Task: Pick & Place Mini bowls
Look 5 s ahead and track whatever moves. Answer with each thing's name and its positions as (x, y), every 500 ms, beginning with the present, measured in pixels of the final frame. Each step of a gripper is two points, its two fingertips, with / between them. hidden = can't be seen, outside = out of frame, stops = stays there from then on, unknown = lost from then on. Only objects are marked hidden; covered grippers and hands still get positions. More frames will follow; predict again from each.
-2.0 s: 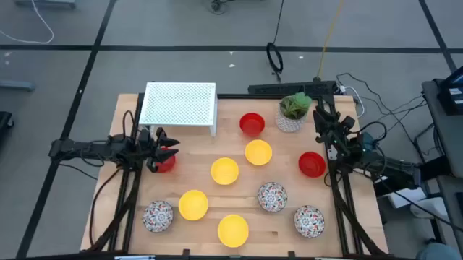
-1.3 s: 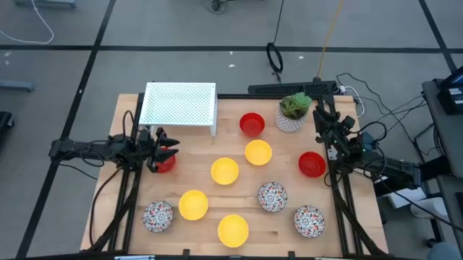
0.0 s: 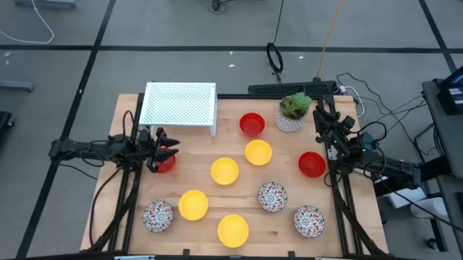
robot's left gripper: (180, 143)/(178, 151) (180, 143)/(178, 151) (180, 143)/(178, 151) (180, 143)/(178, 151) (180, 143)/(178, 151) (180, 143)/(178, 151) (178, 137)/(178, 145) (192, 135)/(194, 143) (194, 153)/(198, 159) (171, 158)/(177, 162) (165, 165)/(172, 169)

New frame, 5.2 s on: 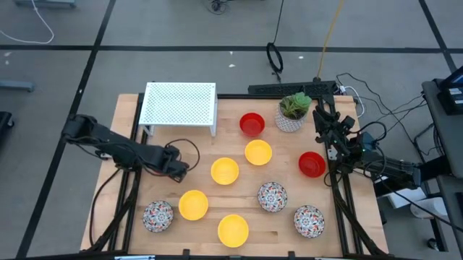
red mini bowl: hidden hidden (208, 126) (185, 95) (172, 88) (164, 89) (155, 90) stops
robot's left gripper: (165, 166)/(171, 170) (177, 173)/(177, 173) (209, 150)/(210, 151) (197, 106)/(197, 106) (168, 97)/(168, 97) (164, 98)/(164, 99) (164, 96)/(167, 98) (161, 86)/(168, 92) (184, 96)/(191, 101) (200, 113)/(205, 120) (209, 128)/(213, 136)

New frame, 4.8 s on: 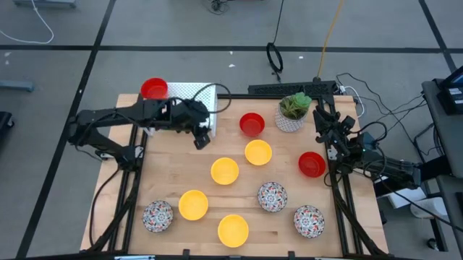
yellow mini bowl: (225, 171) (225, 171) (225, 171) (225, 171) (225, 171) (225, 171) (225, 171) (224, 171) (214, 161) (195, 123) (178, 109)
robot's left gripper: (207, 121)/(211, 129) (211, 133)/(215, 141) (213, 134)/(217, 142) (213, 134)/(217, 142) (218, 135)/(221, 143) (230, 146)/(231, 155) (226, 154)/(227, 162) (224, 160)/(224, 160) (217, 148)/(217, 149) (188, 107)/(188, 107) (168, 98)/(169, 98)
robot's right gripper: (313, 112)/(315, 109) (313, 112)/(316, 108) (302, 113)/(306, 108) (278, 124)/(282, 118) (267, 156)/(268, 148) (265, 164)/(265, 156) stops

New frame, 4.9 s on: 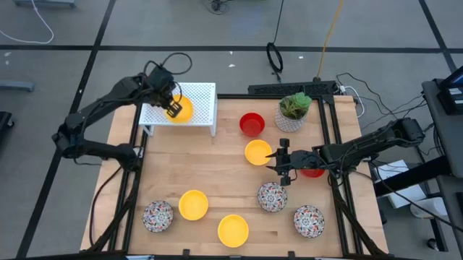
robot's left gripper: (170, 99)/(171, 100) (167, 97)/(168, 98) (166, 95)/(172, 99) (193, 116)/(196, 120) (186, 170)/(189, 175) (168, 212)/(175, 221) (165, 222)/(172, 231) (166, 225)/(166, 226) (163, 210)/(163, 211) (192, 178)/(192, 178) (208, 124)/(209, 125)

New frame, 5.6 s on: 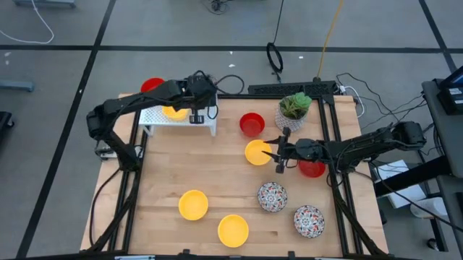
robot's left gripper: (203, 99)/(203, 99) (200, 100)/(200, 100) (199, 101)/(199, 102) (198, 102)/(198, 102) (195, 93)/(196, 97) (198, 97)/(198, 103) (206, 105)/(208, 115) (202, 134)/(205, 144) (200, 149)/(202, 159) (197, 156)/(199, 166) (192, 154)/(194, 164)
robot's right gripper: (262, 150)/(263, 142) (262, 148)/(263, 140) (262, 148)/(263, 140) (262, 148)/(263, 140) (262, 148)/(263, 140) (262, 148)/(263, 140) (261, 147)/(263, 139) (264, 150)/(266, 143) (259, 169)/(259, 161) (256, 169)/(256, 161) (251, 166)/(251, 165)

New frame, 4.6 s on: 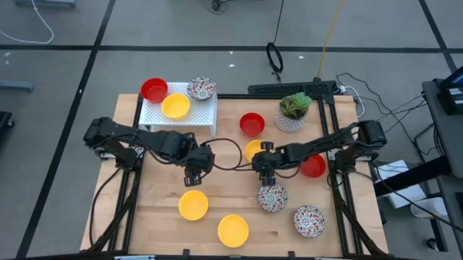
yellow mini bowl: (258, 152) (249, 152) (229, 156) (220, 158) (220, 158) (220, 158) (220, 158) (220, 158) (221, 157) (221, 156) (220, 153)
robot's left gripper: (196, 156)/(197, 166) (190, 153)/(192, 163) (183, 146)/(186, 156) (181, 148)/(184, 158) (189, 149)/(192, 159) (212, 155)/(213, 165) (224, 160)/(225, 171) (221, 164)/(221, 176) (219, 162)/(219, 173) (218, 165)/(218, 168) (222, 162)/(222, 163)
robot's right gripper: (257, 169)/(256, 162) (248, 167)/(248, 167) (225, 171)/(225, 171) (219, 171)/(219, 170) (229, 170)/(229, 163) (255, 162)/(255, 155) (269, 162)/(269, 156) stops

